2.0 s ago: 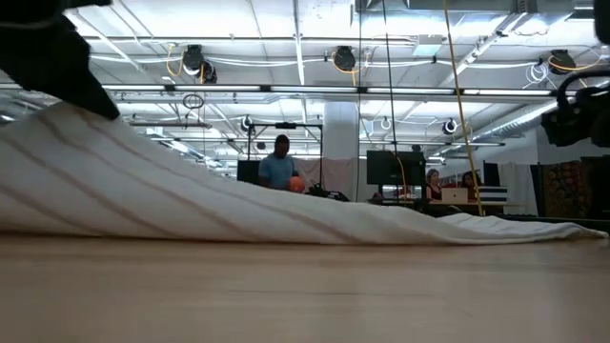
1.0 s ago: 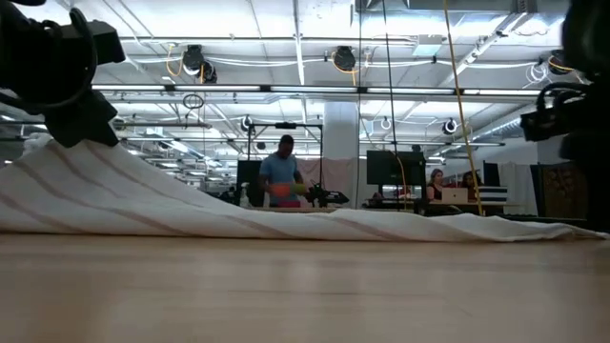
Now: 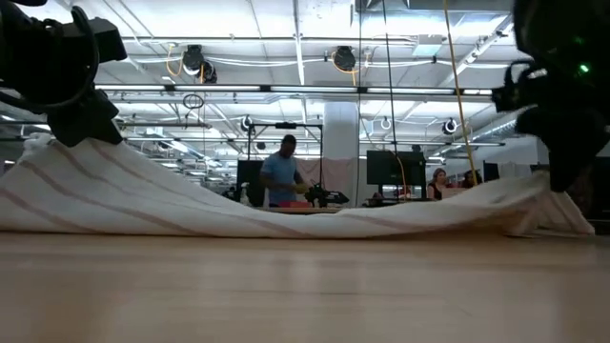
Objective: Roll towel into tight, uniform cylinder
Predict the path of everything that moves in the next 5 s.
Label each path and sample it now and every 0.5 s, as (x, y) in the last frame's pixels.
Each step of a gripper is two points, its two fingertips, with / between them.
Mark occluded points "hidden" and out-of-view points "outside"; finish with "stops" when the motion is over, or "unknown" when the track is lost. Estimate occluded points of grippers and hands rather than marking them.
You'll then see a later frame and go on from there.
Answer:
white towel with red stripes: (267, 206) (291, 198) (283, 203) (276, 208) (272, 212) (272, 212) (274, 212) (281, 213) (278, 215) (276, 217) (271, 210)
robot's left gripper: (116, 136)/(117, 137) (116, 135)/(117, 137) (116, 135)/(117, 136) (116, 134)/(117, 136) (117, 134)/(118, 136) (117, 135)/(118, 137) (113, 137)/(115, 138) (113, 137)/(115, 139) (100, 140)/(101, 142) (88, 146)/(89, 148) (84, 146)/(84, 147)
robot's right gripper: (559, 189)/(559, 188) (608, 168)/(608, 168) (592, 162)/(592, 161) outside outside (582, 209)/outside (600, 235)/outside outside outside outside outside

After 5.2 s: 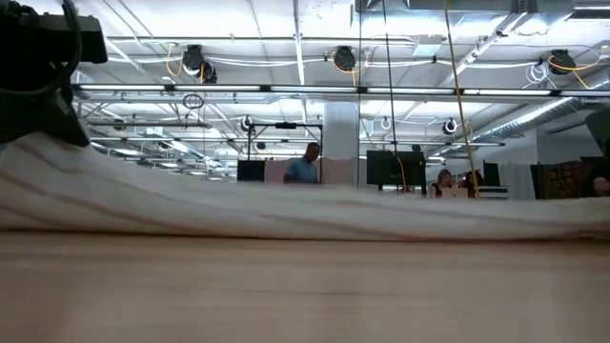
white towel with red stripes: (267, 206) (268, 222) (277, 225) (270, 224) (259, 222) (257, 222) (260, 222) (264, 223) (268, 223) (271, 224) (274, 224)
robot's left gripper: (83, 138)/(83, 140) (69, 157)/(68, 159) (13, 170)/(11, 172) (56, 156)/(54, 158) (85, 142)/(84, 144) (101, 131)/(101, 132) (74, 152)/(74, 153) (101, 164)/(101, 164) (95, 177)/(95, 177) (86, 180)/(86, 180) (86, 180)/(85, 181)
robot's right gripper: outside outside (451, 151)/(443, 147) (409, 151)/(411, 154) (429, 164)/(430, 163) (419, 158)/(416, 149) (547, 206)/(543, 209) outside/(606, 153) outside outside outside

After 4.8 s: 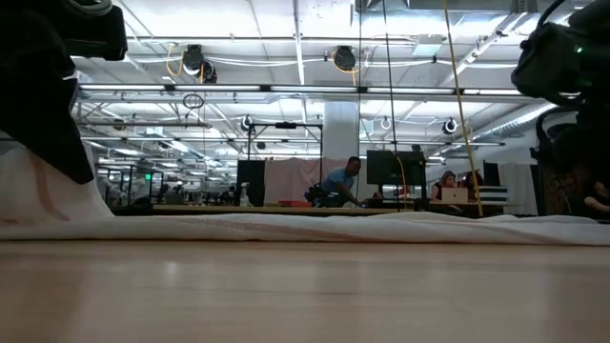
white towel with red stripes: (272, 224) (276, 225) (291, 226) (287, 222) (283, 219) (284, 228) (286, 236) (281, 236) (283, 239) (290, 242) (283, 239)
robot's left gripper: (88, 179)/(88, 179) (76, 184)/(76, 185) (15, 198)/(14, 199) outside outside outside outside outside outside outside outside
robot's right gripper: outside outside outside outside outside outside outside (536, 35)/(534, 63) (510, 55)/(493, 91) (349, 23)/(349, 61) (584, 109)/(548, 130)

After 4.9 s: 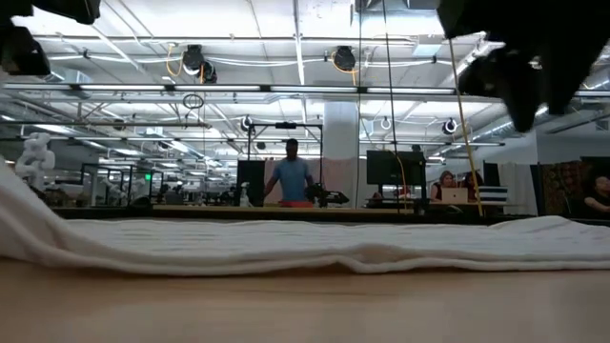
white towel with red stripes: (291, 243) (253, 221) (256, 225) (260, 228) (269, 234) (282, 239) (289, 242) (291, 244) (291, 244) (279, 239) (272, 236)
robot's right gripper: (555, 114)/(524, 130) outside outside outside outside outside outside outside outside outside outside

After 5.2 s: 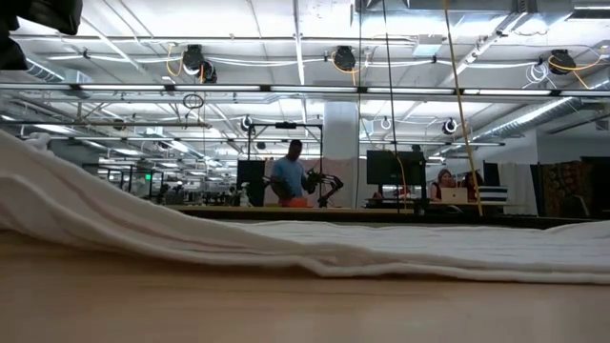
white towel with red stripes: (272, 236) (258, 214) (262, 206) (262, 208) (276, 193) (259, 213) (264, 218) (286, 213) (284, 179) (291, 170) (302, 169)

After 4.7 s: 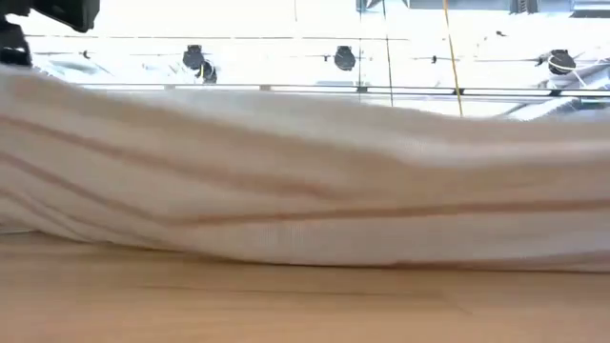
white towel with red stripes: (300, 179) (303, 162) (303, 164) (297, 193) (292, 223) (301, 207) (303, 138) (297, 181) (298, 209) (295, 232) (295, 257)

